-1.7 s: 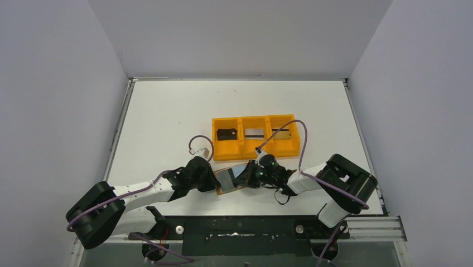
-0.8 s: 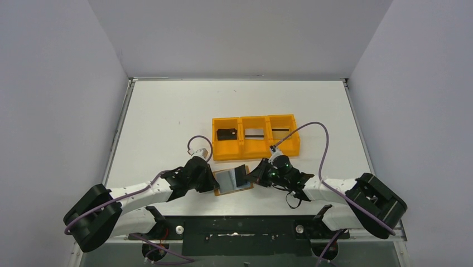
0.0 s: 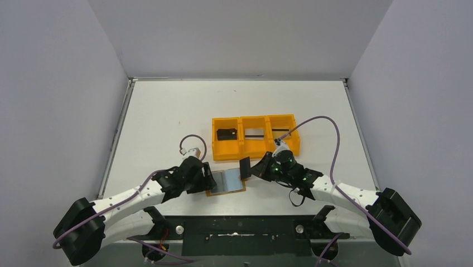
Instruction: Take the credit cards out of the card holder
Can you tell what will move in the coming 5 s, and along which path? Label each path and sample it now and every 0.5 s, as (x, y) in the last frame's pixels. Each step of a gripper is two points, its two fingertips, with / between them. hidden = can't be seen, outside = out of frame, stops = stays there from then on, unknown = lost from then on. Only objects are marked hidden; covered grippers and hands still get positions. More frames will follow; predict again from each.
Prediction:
black credit card: (245, 167) hidden hidden hidden hidden hidden hidden (229, 136) stops
robot's left gripper: (204, 187)/(215, 184) (194, 180)/(207, 176) (187, 179)/(201, 174) (186, 178)/(200, 172) (186, 178)/(199, 172) (185, 179)/(199, 172) (185, 179)/(199, 172) (185, 180)/(198, 173) (176, 182)/(189, 173) stops
robot's right gripper: (249, 171)/(249, 171) (247, 156)/(247, 156) (234, 142)/(234, 142) (232, 141)/(232, 141) (230, 134)/(230, 134) (230, 134)/(230, 132) (231, 135)/(231, 129) (226, 124)/(234, 115) (215, 172)/(224, 170) (214, 178)/(221, 177) (218, 180)/(218, 180)

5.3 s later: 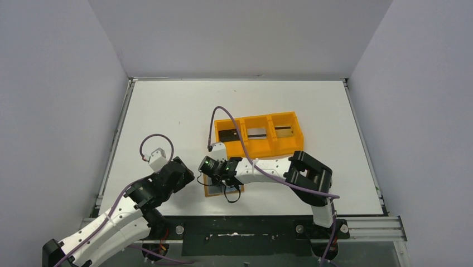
robot's left gripper: (179, 182)/(191, 173) (179, 181)/(192, 173) (179, 181)/(192, 172) (179, 181)/(191, 171) (181, 179)/(194, 171) (201, 176)/(211, 171) (210, 181)/(212, 180) (215, 180)/(216, 180) (215, 180)/(215, 180) (219, 173)/(220, 172) (230, 177)/(235, 176)
robot's right gripper: (217, 179)/(217, 179) (215, 181)/(222, 180) (213, 181)/(219, 180) (215, 180)/(215, 180) (218, 176)/(218, 176) (218, 177)/(218, 177) (218, 178)/(218, 178) (217, 177)/(217, 177) (218, 175)/(222, 176) (238, 172)/(242, 172) (246, 173)/(249, 174)

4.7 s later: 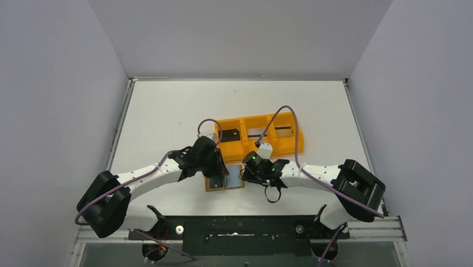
robot's left gripper: (225, 174)/(228, 173) (230, 175)/(236, 173) (220, 179)/(226, 177) (221, 179)/(227, 177) (221, 181)/(226, 179) stops
robot's right gripper: (244, 176)/(247, 177) (244, 170)/(248, 172) (236, 174)/(238, 175) (237, 177)/(237, 177) (236, 176)/(236, 176) (236, 176)/(236, 176) (236, 176)/(236, 176) (236, 177)/(236, 177) (229, 175)/(229, 175) (233, 177)/(233, 177) (233, 177)/(233, 177)

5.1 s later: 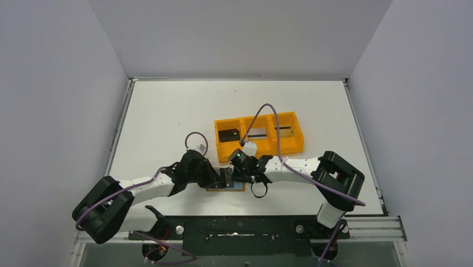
black credit card: (228, 178) (225, 177) (222, 177) (221, 176) (221, 176) (217, 176) (213, 175) (212, 175) (212, 171) (213, 164) (213, 159)
robot's left gripper: (223, 181)/(223, 181) (222, 179)/(222, 179) (220, 179)/(220, 179) (218, 178)/(218, 178) (219, 179)/(219, 179) (212, 176)/(212, 176) (210, 175)/(210, 175) (210, 177)/(210, 177) (211, 173)/(211, 173) (210, 166)/(210, 166) (210, 163)/(210, 163)
robot's right gripper: (233, 177)/(233, 177) (236, 176)/(236, 176) (240, 177)/(240, 177) (239, 175)/(240, 175) (231, 175)/(232, 175) (234, 174)/(235, 174) (217, 169)/(219, 169) (226, 175)/(227, 175) (227, 171)/(231, 170) (231, 164)/(241, 164) (225, 160)/(236, 161)

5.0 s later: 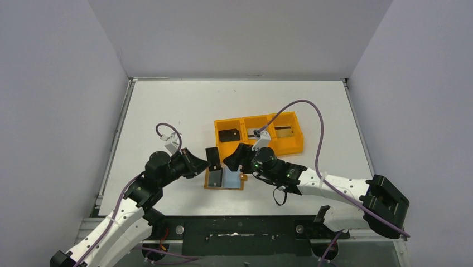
black credit card: (214, 159) (223, 159) (223, 159) (222, 159) (227, 157) (234, 146) (234, 137) hidden hidden hidden hidden
robot's left gripper: (210, 163)/(210, 163) (220, 163)/(220, 163) (217, 161)/(217, 161) (218, 163)/(218, 163) (213, 163)/(217, 162) (187, 158)/(200, 153) (164, 152)/(182, 147) (158, 152)/(176, 146) (156, 152)/(175, 146) (153, 153)/(172, 146) (152, 153)/(171, 146)
robot's right gripper: (224, 160)/(236, 161) (221, 155)/(226, 155) (221, 161)/(222, 161) (224, 160)/(224, 160) (226, 158)/(226, 158) (239, 145)/(239, 145) (229, 140)/(229, 140) (231, 138)/(231, 138) (229, 131)/(229, 131) (230, 133)/(230, 133) (229, 137)/(230, 131)

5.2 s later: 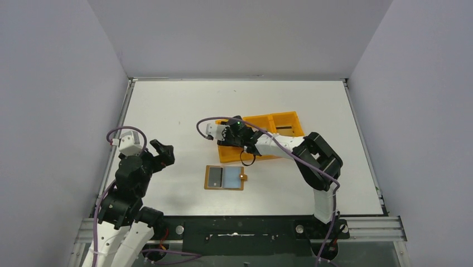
robot's left gripper: (153, 153)/(171, 146) (153, 153)/(171, 145) (153, 153)/(171, 145) (153, 153)/(171, 145) (153, 153)/(171, 145) (153, 153)/(171, 146) (153, 153)/(171, 146) (153, 153)/(172, 146) (153, 153)/(171, 146) (170, 155)/(187, 150) (200, 170)/(207, 168)
robot's right gripper: (229, 136)/(231, 129) (227, 123)/(231, 119) (227, 142)/(229, 142) (228, 143)/(230, 143) (226, 139)/(230, 138) (225, 136)/(232, 136) (225, 135)/(234, 134) (224, 133)/(235, 132) (216, 174)/(224, 172) (218, 176)/(223, 176) (223, 176)/(225, 176)

